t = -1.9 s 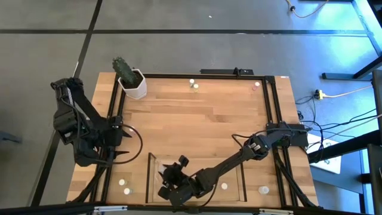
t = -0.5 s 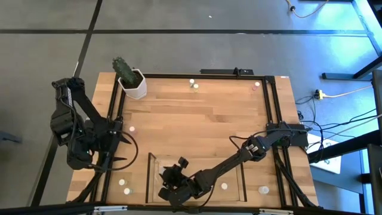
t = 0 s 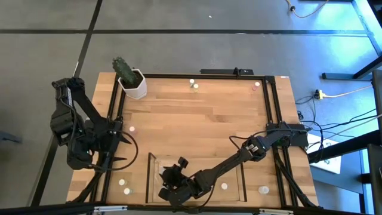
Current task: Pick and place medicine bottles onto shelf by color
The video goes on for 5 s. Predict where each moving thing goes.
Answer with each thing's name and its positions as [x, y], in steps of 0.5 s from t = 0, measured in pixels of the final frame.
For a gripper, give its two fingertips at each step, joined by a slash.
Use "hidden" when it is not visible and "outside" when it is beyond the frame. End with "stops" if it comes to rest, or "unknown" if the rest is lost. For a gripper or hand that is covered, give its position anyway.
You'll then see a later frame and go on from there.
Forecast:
robot's right gripper: [160, 173]/[164, 167] [160, 173]/[164, 167] [160, 173]/[164, 166] [159, 172]/[164, 164] [159, 169]/[163, 162] [158, 163]/[158, 163] [165, 161]/[165, 161] [165, 159]/[165, 159] [164, 162]/[164, 162] [162, 163]/[162, 163] [163, 167]/[163, 167]

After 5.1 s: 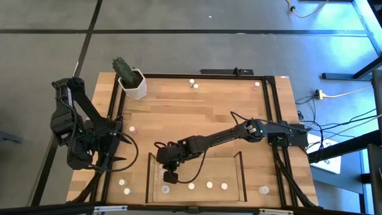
robot's left gripper: [131, 144]/[127, 159] [131, 144]/[127, 159] [131, 143]/[128, 157] [130, 141]/[130, 155] [134, 134]/[136, 147] [139, 122]/[144, 133] [141, 112]/[149, 119] [137, 112]/[145, 119] [129, 118]/[139, 121] [131, 122]/[142, 125] [129, 126]/[139, 128]
robot's right gripper: [163, 168]/[163, 168] [170, 168]/[170, 168] [172, 159]/[172, 159] [197, 141]/[197, 141] [206, 142]/[206, 142] [213, 127]/[213, 127] [212, 110]/[212, 110] [203, 96]/[203, 96] stops

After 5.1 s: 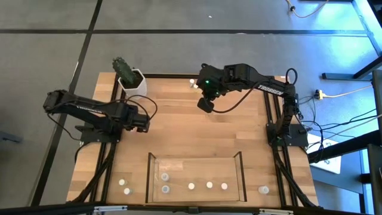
robot's left gripper: [129, 126]/[139, 128] [127, 127]/[138, 129] [129, 127]/[139, 129] [129, 127]/[139, 129] [131, 129]/[138, 130] [133, 129]/[136, 130] [143, 126]/[147, 128] [157, 116]/[160, 119] [178, 115]/[179, 119] [183, 117]/[185, 120] [184, 118]/[185, 121]
robot's right gripper: [203, 94]/[203, 93] [203, 94]/[203, 93] [197, 105]/[197, 105] [196, 107]/[196, 107] [196, 107]/[196, 107] [196, 107]/[196, 107] [198, 108]/[198, 108] [203, 109]/[203, 109] [207, 107]/[207, 107] stops

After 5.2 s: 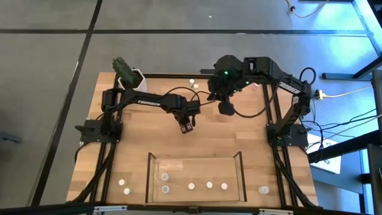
robot's left gripper: [184, 118]/[185, 122] [184, 118]/[185, 122] [185, 118]/[186, 122] [184, 118]/[187, 122] [183, 112]/[186, 117] [165, 97]/[169, 101] [156, 93]/[160, 98] stops
robot's right gripper: [208, 100]/[208, 100] [208, 99]/[208, 99] [208, 99]/[208, 99] [208, 99]/[208, 99] [209, 99]/[209, 99] [208, 102]/[207, 98] [195, 108]/[193, 99] [189, 117]/[187, 110] [188, 122]/[184, 113] [186, 123]/[183, 115] [185, 123]/[182, 115]

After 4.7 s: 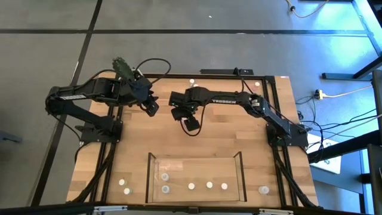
robot's left gripper: [154, 93]/[158, 98] [153, 93]/[158, 98] [153, 93]/[158, 98] [153, 93]/[158, 98] [153, 93]/[158, 98] [153, 93]/[157, 98] [153, 96]/[157, 101] [159, 104]/[162, 109] [160, 117]/[162, 123] [162, 122]/[165, 129] [162, 125]/[164, 132]
robot's right gripper: [186, 123]/[182, 115] [185, 124]/[182, 116] [186, 124]/[183, 116] [185, 123]/[183, 118] [184, 123]/[183, 119] [186, 125]/[185, 121] [194, 130]/[195, 126] [204, 141]/[204, 136] [223, 148]/[224, 143] [222, 166]/[223, 160] [224, 171]/[224, 166]

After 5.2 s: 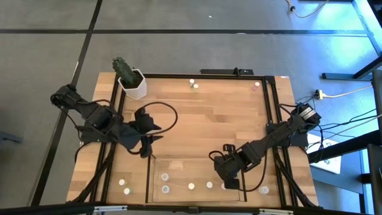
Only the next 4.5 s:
robot's left gripper: [161, 130]/[163, 137] [161, 137]/[161, 144] [161, 136]/[162, 144] [161, 136]/[162, 144] [161, 136]/[162, 144] [161, 136]/[162, 144] [161, 136]/[162, 144] [161, 136]/[161, 144] [160, 139]/[161, 147] [153, 145]/[154, 152]
robot's right gripper: [223, 172]/[223, 167] [223, 173]/[223, 169] [223, 174]/[223, 169] [223, 174]/[223, 169] [224, 175]/[223, 171] [224, 178]/[223, 169] [224, 180]/[223, 171] [222, 178]/[221, 169] [211, 165]/[211, 154] [207, 152]/[207, 141]

